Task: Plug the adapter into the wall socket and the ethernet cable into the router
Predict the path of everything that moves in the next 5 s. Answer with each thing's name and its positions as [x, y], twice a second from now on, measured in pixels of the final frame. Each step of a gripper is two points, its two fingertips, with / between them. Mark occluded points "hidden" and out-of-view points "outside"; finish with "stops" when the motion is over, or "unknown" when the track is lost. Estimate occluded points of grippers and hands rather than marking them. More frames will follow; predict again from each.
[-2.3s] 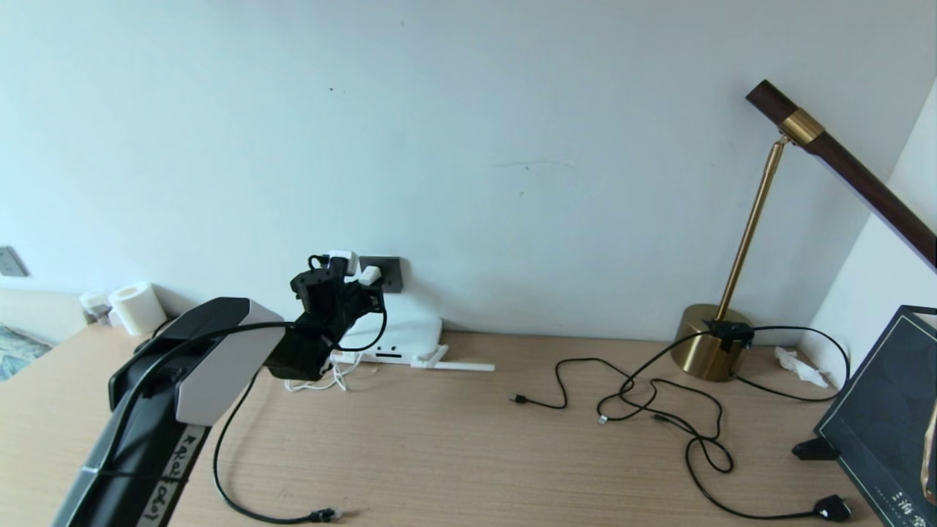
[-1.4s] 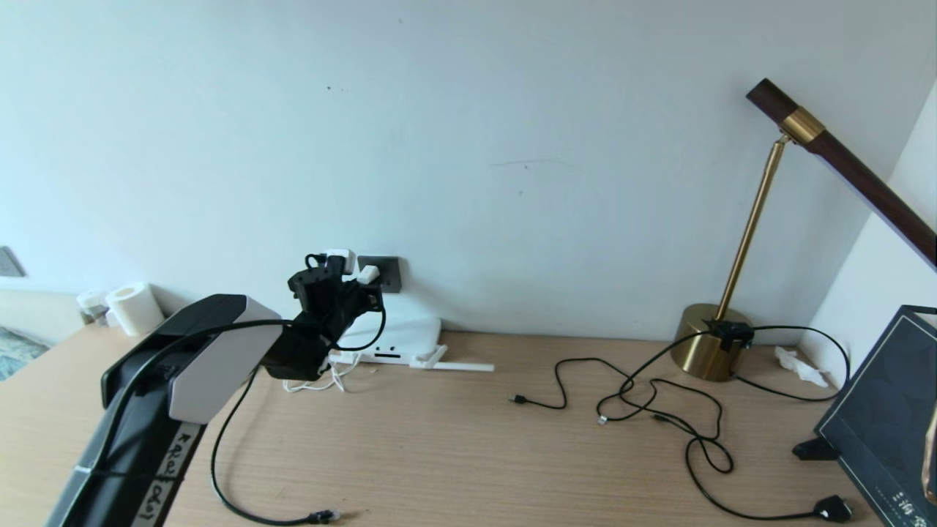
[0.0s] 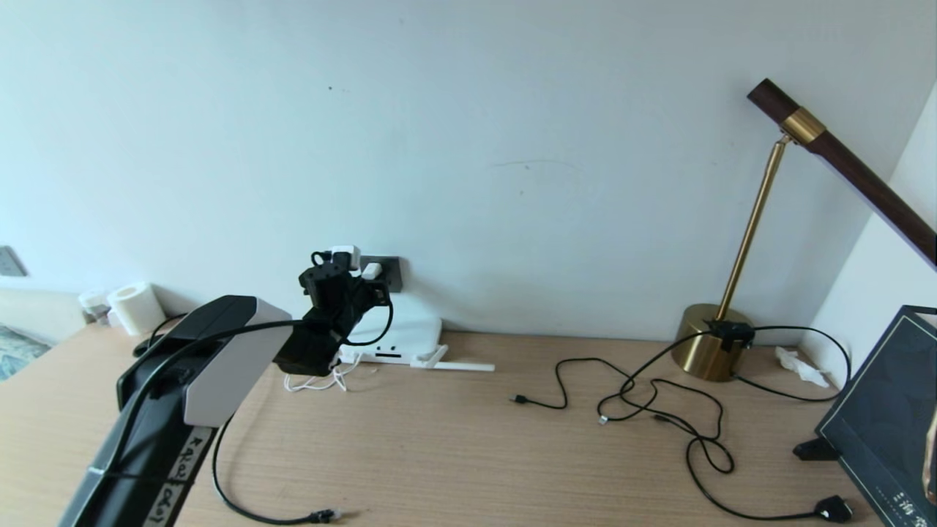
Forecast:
robot's left gripper: [374, 270]/[387, 271] [372, 270]/[385, 271] [372, 271]/[385, 272] [364, 271]/[395, 272] [356, 284]/[396, 285] [340, 275]/[389, 277] [314, 265]/[354, 271] [292, 375]/[294, 377] outside outside outside

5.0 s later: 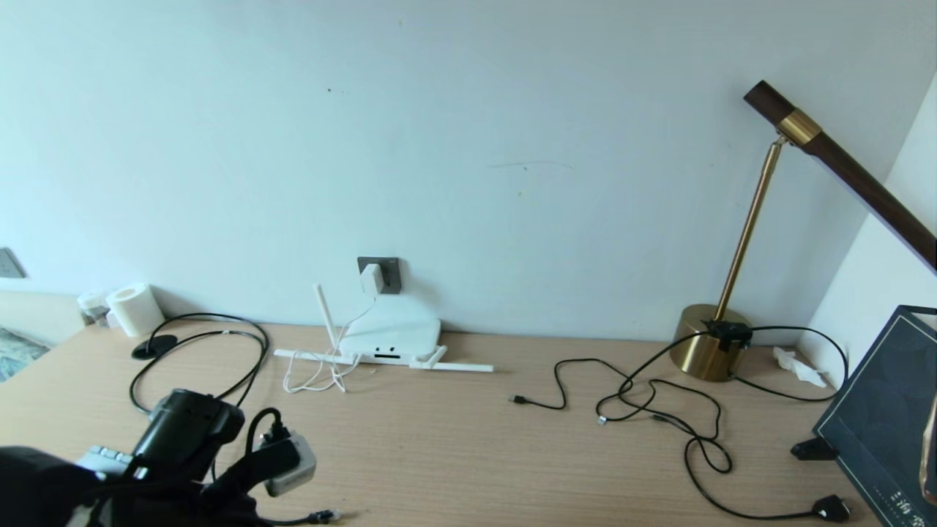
robot's left gripper: outside [273, 520]/[273, 522] [290, 498]/[291, 501] [299, 487]/[299, 489] [301, 482]/[302, 498] [302, 465]/[303, 518] [305, 459]/[306, 521] [303, 457]/[303, 525] [296, 467]/outside [300, 474]/outside [303, 478]/outside

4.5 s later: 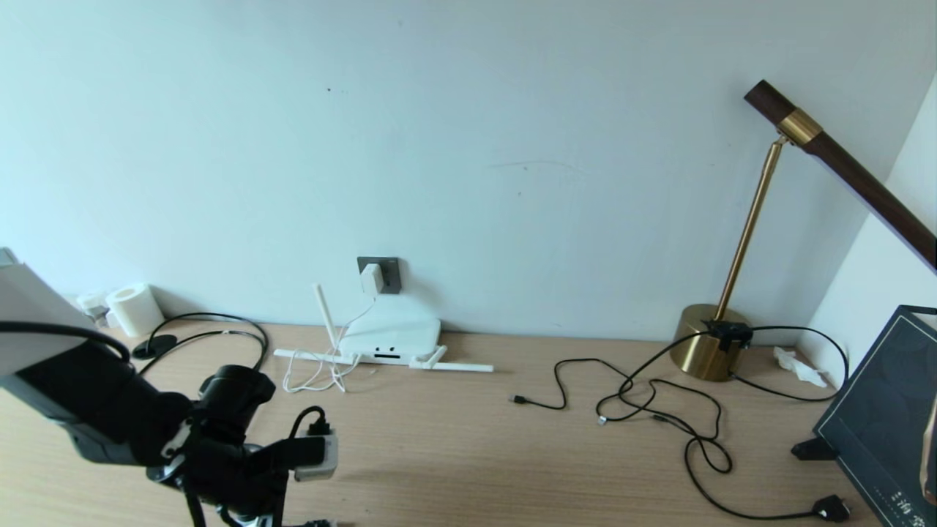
black ethernet cable: [225, 404] [225, 404] [225, 404] [225, 403] [230, 402] [233, 394] [237, 382] [249, 369] [279, 351] [292, 344] [298, 340]
robot's left gripper: [300, 474]/outside [302, 477]/outside [303, 492]/outside [303, 519]/[303, 523] [319, 514]/[318, 518] [320, 490]/[319, 495] [331, 411]/[332, 415] [385, 339]/[386, 343] [460, 330]/[460, 334] [491, 313]/[491, 316] [503, 288]/[503, 292]
robot's right gripper: outside outside outside outside outside outside outside [855, 271]/[856, 272] [720, 290]/[720, 291] [655, 308]/[662, 339] [599, 285]/[615, 326]

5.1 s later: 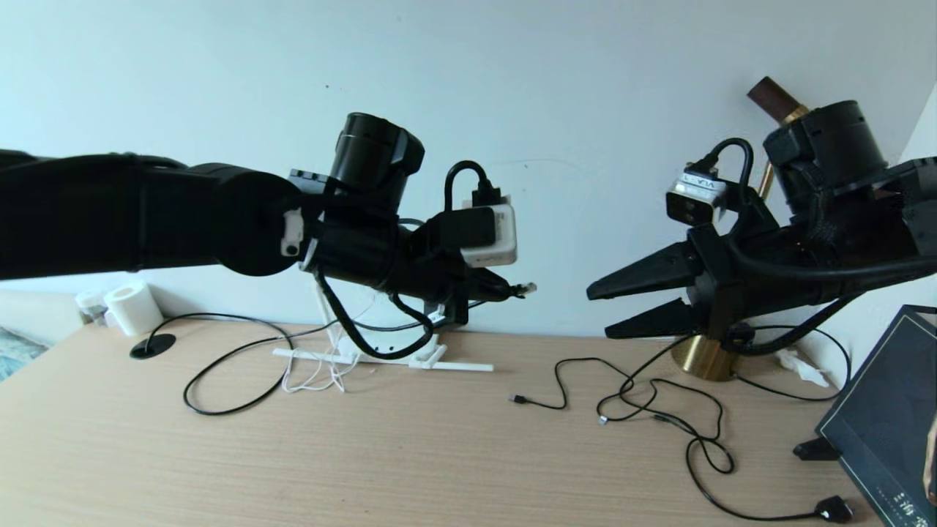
black ethernet cable: [299, 340] [307, 337] [323, 334] [324, 335] [323, 335] [325, 335] [326, 335] [325, 335] [322, 337] [325, 333] [329, 323]
robot's left gripper: [504, 286]/[504, 290] [521, 282]/[521, 286] [560, 275]/[561, 279] [565, 290]/[565, 294] [560, 287]/[560, 292] [569, 288]/[569, 292] [572, 288]/[572, 293] [572, 287]/[572, 291] [571, 264]/[575, 319] [549, 219]/[563, 306] [482, 158]/[516, 258]
robot's right gripper: [593, 284]/[611, 324] [563, 256]/[589, 300] [567, 272]/[597, 311] [587, 267]/[615, 308] [591, 262]/[616, 304] [582, 262]/[608, 303] [587, 286]/[591, 293] [582, 293]/[584, 296] [583, 294]/[584, 297] [598, 272]/[599, 276] [591, 219]/[591, 226]

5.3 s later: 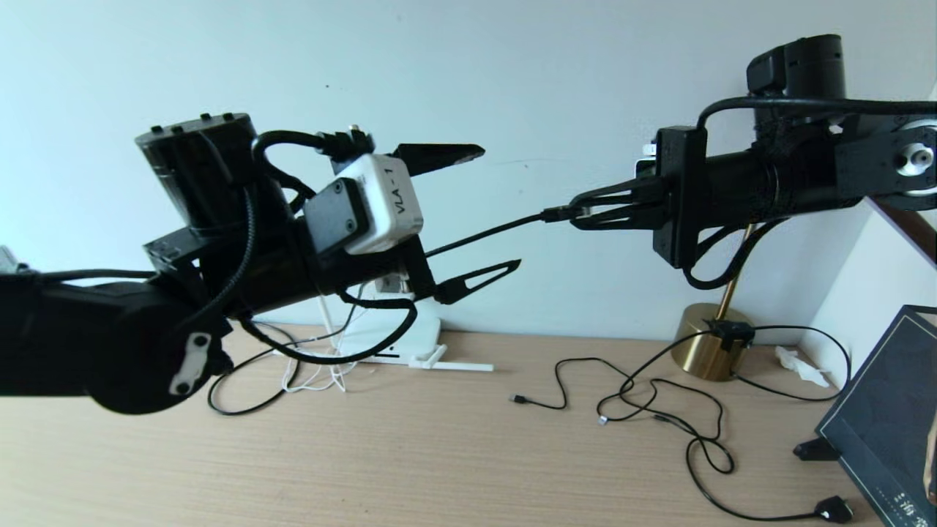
black ethernet cable: [331, 316] [324, 318] [316, 319] [311, 321] [299, 325] [288, 334] [283, 337] stops
robot's left gripper: [479, 156]/[515, 262] [499, 186]/[527, 300] [481, 176]/[508, 292] [474, 170]/[503, 289] [437, 179]/[469, 299] [410, 179]/[446, 304] [410, 184]/[447, 306] [410, 183]/[447, 304] [410, 187]/[447, 307] [408, 180]/[446, 301] [407, 193]/[443, 310]
robot's right gripper: [576, 201]/[576, 209] [542, 222]/[543, 230] [544, 221]/[545, 230] [528, 223]/[529, 232] [501, 217]/[503, 227] [468, 237]/[470, 246] [452, 239]/[455, 248] [445, 244]/[447, 254] [442, 235]/[445, 245] [437, 236]/[439, 246] [434, 241]/[437, 250]

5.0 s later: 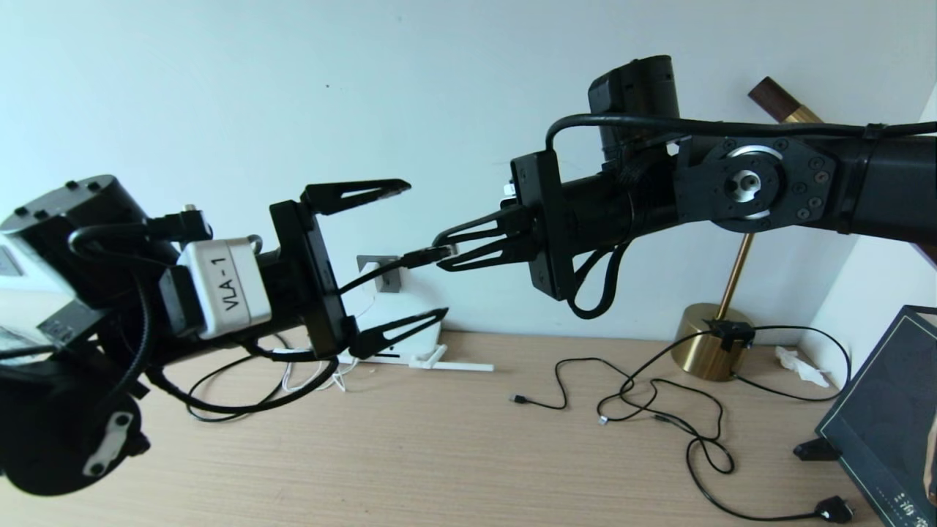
black ethernet cable: [278, 337] [278, 337] [277, 337] [270, 333] [258, 328] [247, 322] [241, 329] [239, 340] [238, 349] [236, 357] [234, 365]
robot's left gripper: [407, 193]/[443, 310] [422, 254]/[428, 275] [423, 262]/[426, 272] [423, 265]/[426, 275] [386, 232]/[390, 241] [331, 186]/[336, 189] [323, 223]/[328, 225] [312, 262]/[317, 263] [317, 305]/[322, 306] [319, 336]/[324, 337] [309, 339]/[314, 341]
robot's right gripper: [434, 241]/[437, 250] [435, 241]/[438, 250] [436, 240]/[438, 250] [430, 215]/[443, 266] [439, 195]/[462, 294] [566, 177]/[577, 290] [801, 174]/[771, 294] [864, 404]/outside [865, 521]/outside outside outside

